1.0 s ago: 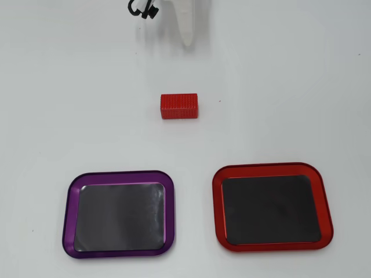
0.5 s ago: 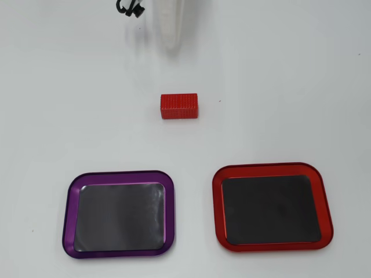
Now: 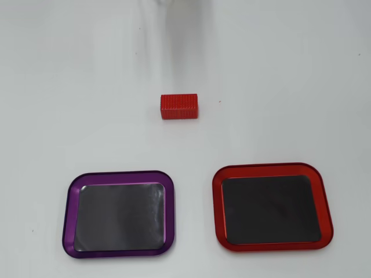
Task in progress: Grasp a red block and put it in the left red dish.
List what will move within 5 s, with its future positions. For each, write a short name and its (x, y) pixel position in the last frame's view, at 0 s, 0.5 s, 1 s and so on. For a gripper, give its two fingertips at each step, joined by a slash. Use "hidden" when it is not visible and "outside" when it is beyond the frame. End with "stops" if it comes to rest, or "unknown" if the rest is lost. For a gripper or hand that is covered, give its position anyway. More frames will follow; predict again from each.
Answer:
red block: (179, 106) (179, 106) (179, 106) (179, 99) (177, 64) (188, 47) (248, 97) (297, 146) (304, 186) (299, 212) (302, 218)
gripper: (168, 11)/(168, 11) (175, 32)/(175, 63) (180, 62)/(182, 96) (182, 80)/(184, 100) (183, 79)/(184, 84) (194, 33)/(195, 34) (265, 67)/(269, 66) (290, 139)/(293, 141) (292, 168)/(295, 170) (285, 171)/(290, 176) (285, 123)/(301, 136)

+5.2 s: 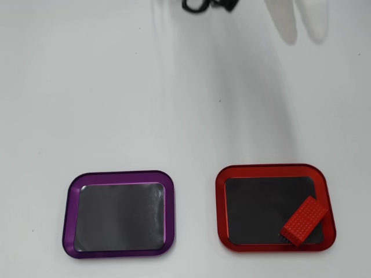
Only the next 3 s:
gripper: (283, 51)/(302, 57) outside (186, 34)/(187, 39) (184, 38)/(184, 48) (184, 36)/(184, 36) stops

